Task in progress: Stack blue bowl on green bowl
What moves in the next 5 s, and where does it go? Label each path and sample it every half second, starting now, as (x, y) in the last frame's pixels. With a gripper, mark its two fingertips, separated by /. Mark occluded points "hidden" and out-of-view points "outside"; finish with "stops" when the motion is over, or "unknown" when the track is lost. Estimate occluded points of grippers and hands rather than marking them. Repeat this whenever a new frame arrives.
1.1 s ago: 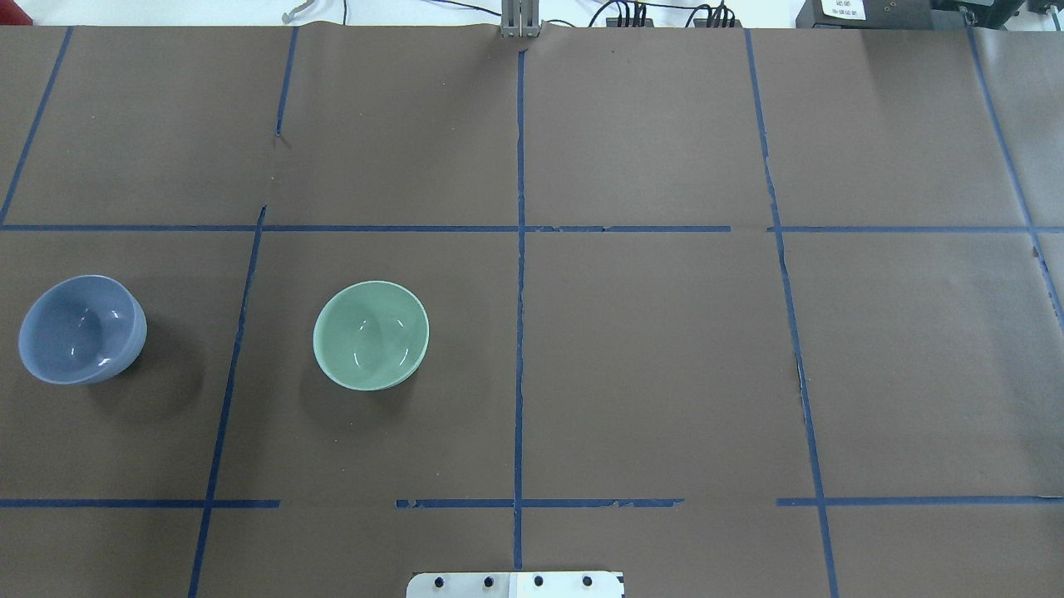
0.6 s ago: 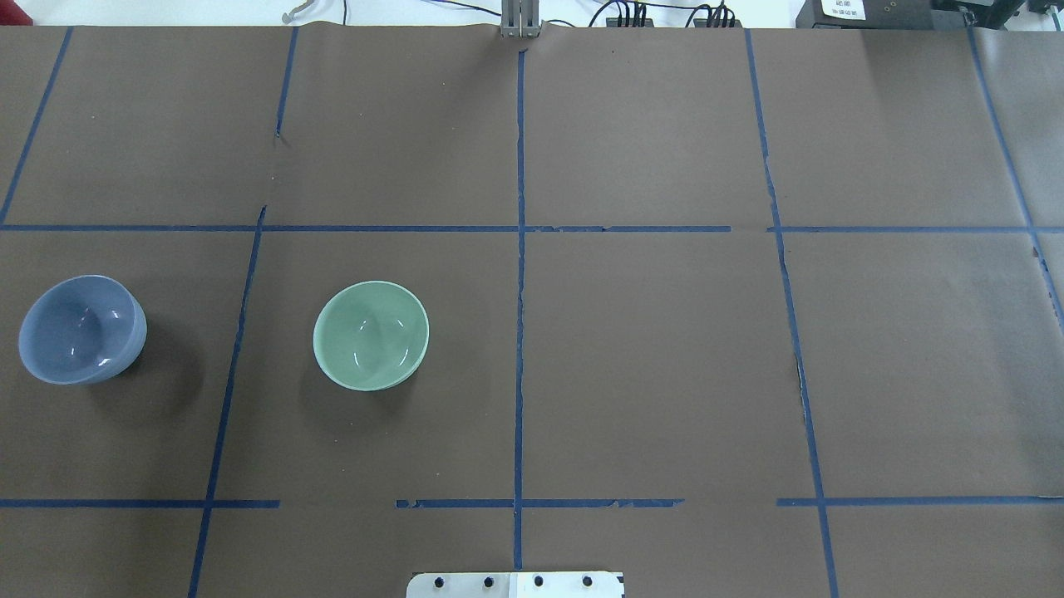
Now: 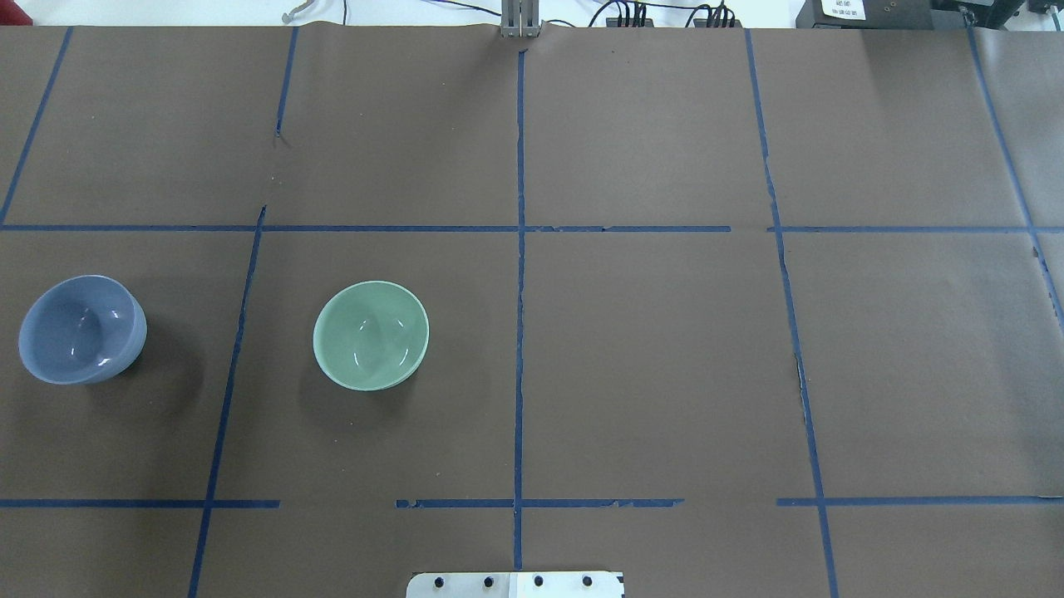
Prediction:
blue bowl: (83, 331) (83, 331) (83, 331) (83, 330) (82, 328) (99, 312) (177, 261) (310, 279) (360, 316) (365, 323) (369, 330)
black robot gripper: outside outside outside (42, 317)/(7, 320) (30, 326)/(15, 328) (42, 311)/(32, 313) (115, 267)/(105, 270) (253, 293)/(243, 297) (309, 332)/(299, 335) (315, 338)/(305, 342) (321, 344)/(311, 349)

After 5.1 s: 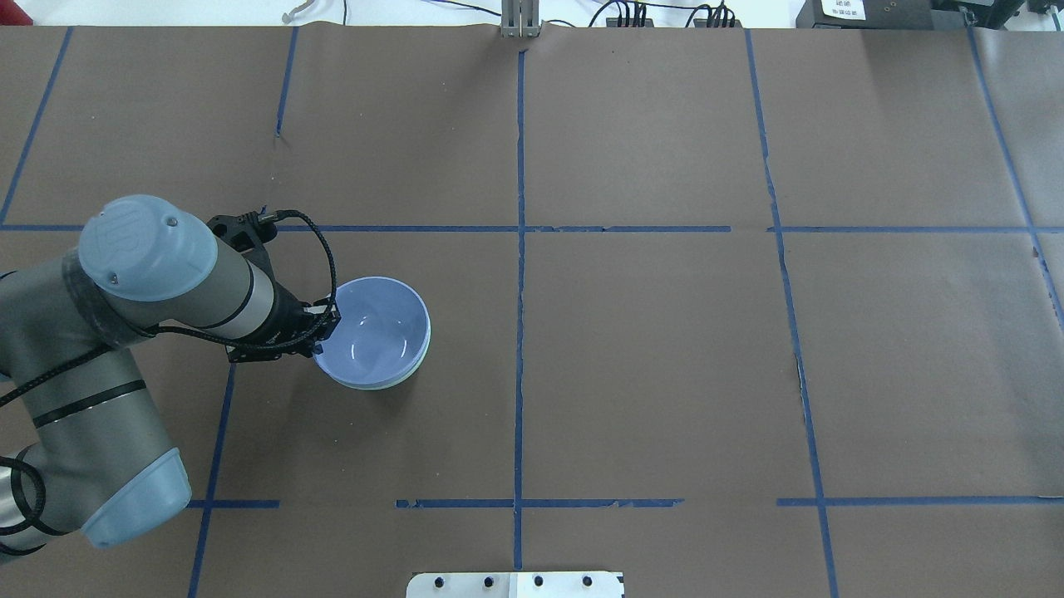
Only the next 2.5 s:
black robot gripper: (322, 346)/(313, 350) (327, 313)/(289, 318) (145, 257)/(103, 254) outside outside outside

